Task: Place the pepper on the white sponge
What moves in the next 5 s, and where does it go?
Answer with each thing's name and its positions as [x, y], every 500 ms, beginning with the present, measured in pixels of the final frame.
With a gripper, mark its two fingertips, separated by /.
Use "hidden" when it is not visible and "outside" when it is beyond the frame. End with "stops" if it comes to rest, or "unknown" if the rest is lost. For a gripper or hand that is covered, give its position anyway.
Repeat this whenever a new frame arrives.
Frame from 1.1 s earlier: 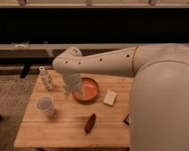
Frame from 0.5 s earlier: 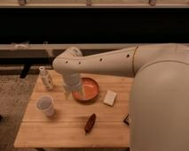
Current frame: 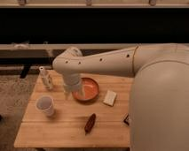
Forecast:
dark red pepper: [90, 123] [90, 123] [90, 123] [90, 123] [90, 123] [90, 123] [90, 124] [90, 124] [91, 122] [98, 113] [105, 103]
robot's right gripper: [67, 99]/[85, 97] [67, 99]/[85, 97] [67, 99]/[85, 97] [70, 104]/[87, 103] [77, 112]/[93, 113] [82, 115]/[99, 117] [84, 117]/[100, 121] [86, 121]/[97, 123] [92, 121]/[93, 121] [100, 111]/[101, 111] [106, 101]/[107, 102]

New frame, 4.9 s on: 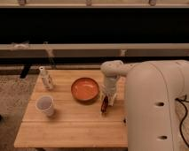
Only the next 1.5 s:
dark red pepper: [105, 105] [108, 97] [109, 95] [109, 95]
robot's right gripper: [106, 103]/[107, 103] [109, 95]/[110, 96] [105, 92]/[115, 95] [102, 92]/[120, 95]

